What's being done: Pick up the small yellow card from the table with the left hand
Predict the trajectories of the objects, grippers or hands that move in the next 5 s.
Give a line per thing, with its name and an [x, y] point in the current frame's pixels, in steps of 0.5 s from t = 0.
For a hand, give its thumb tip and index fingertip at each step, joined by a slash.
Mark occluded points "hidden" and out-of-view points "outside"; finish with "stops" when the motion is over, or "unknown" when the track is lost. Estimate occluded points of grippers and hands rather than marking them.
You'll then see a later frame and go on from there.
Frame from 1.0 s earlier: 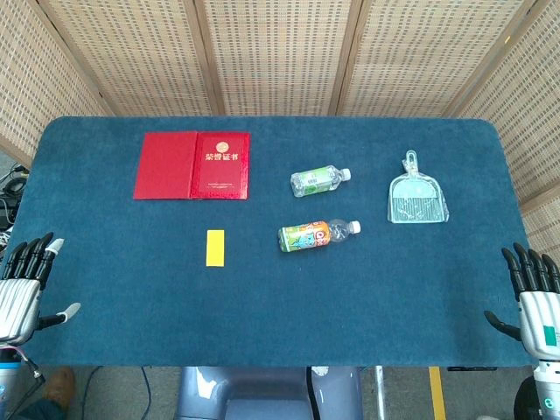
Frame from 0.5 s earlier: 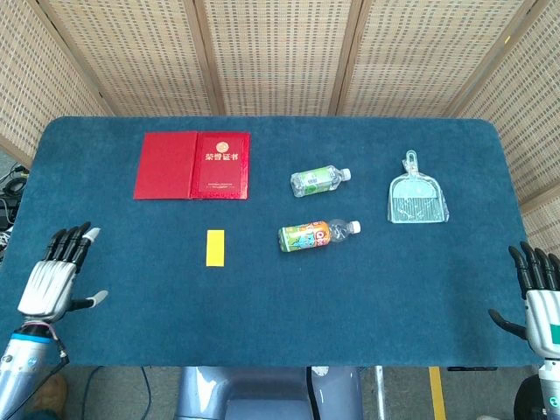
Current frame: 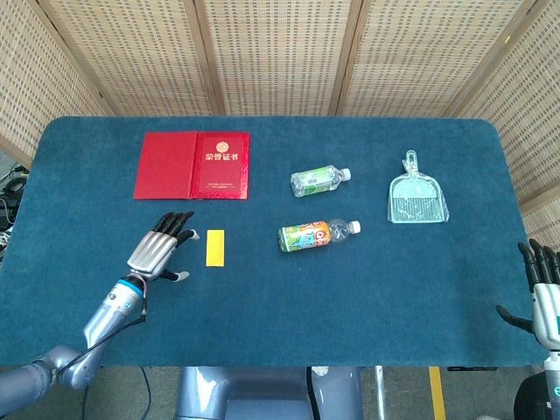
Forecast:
left robot hand: [187, 275]/[198, 238] [207, 272]/[216, 243] [210, 270]/[218, 241] [215, 266]/[223, 237] [218, 255]/[224, 225] [214, 258]/[220, 229] [211, 270]/[217, 246] [214, 267]/[218, 248] [216, 268]/[219, 251] [215, 263]/[216, 253] [213, 260]/[213, 255]

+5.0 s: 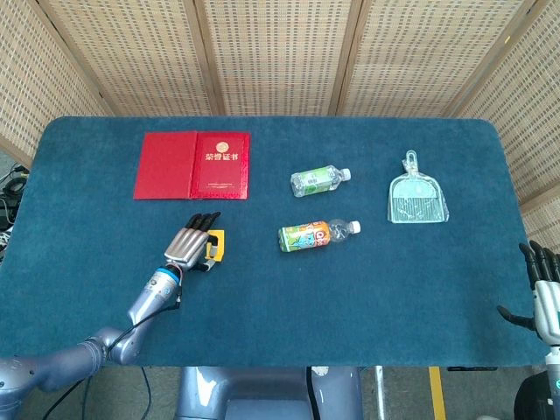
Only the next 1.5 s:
small yellow card: [215, 245] [216, 236] [228, 198] [251, 236]
left robot hand: [213, 260]/[213, 255] [220, 244]/[216, 238] [226, 203]/[222, 198] [242, 239]/[240, 234]

